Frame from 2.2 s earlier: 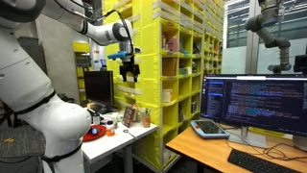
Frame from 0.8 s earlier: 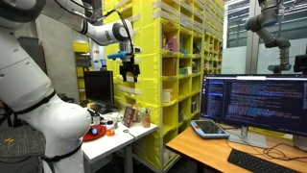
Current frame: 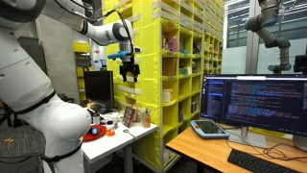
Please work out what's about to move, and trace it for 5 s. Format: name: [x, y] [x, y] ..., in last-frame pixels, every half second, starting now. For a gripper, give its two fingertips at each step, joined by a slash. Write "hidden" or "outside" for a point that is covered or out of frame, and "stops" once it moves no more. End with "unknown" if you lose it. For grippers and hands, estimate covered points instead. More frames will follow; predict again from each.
gripper: [135, 83]/[126, 82] [135, 83]/[126, 82] [135, 83]/[125, 82] [132, 87]/[122, 87] [130, 101]/[121, 101] [124, 114]/[120, 114] [123, 119]/[122, 119] stops

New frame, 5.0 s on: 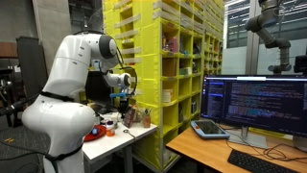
gripper: [123, 119]/[123, 119] [123, 119]/[123, 119] [123, 119]/[123, 119] [123, 120]/[121, 119] [116, 125]/[116, 125] [116, 127]/[116, 127] [117, 128]/[117, 128] [118, 133]/[118, 133] [118, 133]/[118, 133] [118, 132]/[118, 132] [118, 130]/[118, 130]

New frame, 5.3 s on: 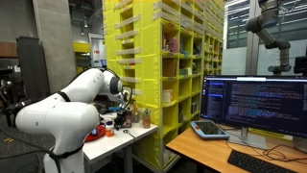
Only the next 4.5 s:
picture frame: [126, 118] [123, 117] [120, 118] [120, 118] [120, 119] [120, 120] stops
gripper: [117, 130]/[117, 130] [114, 129]/[114, 129] [111, 129]/[111, 129] [111, 129]/[110, 129] [113, 129]/[109, 129] [113, 127]/[106, 127] [113, 127]/[106, 127] [113, 127]/[106, 127] [111, 116]/[105, 116] [112, 112]/[106, 111]

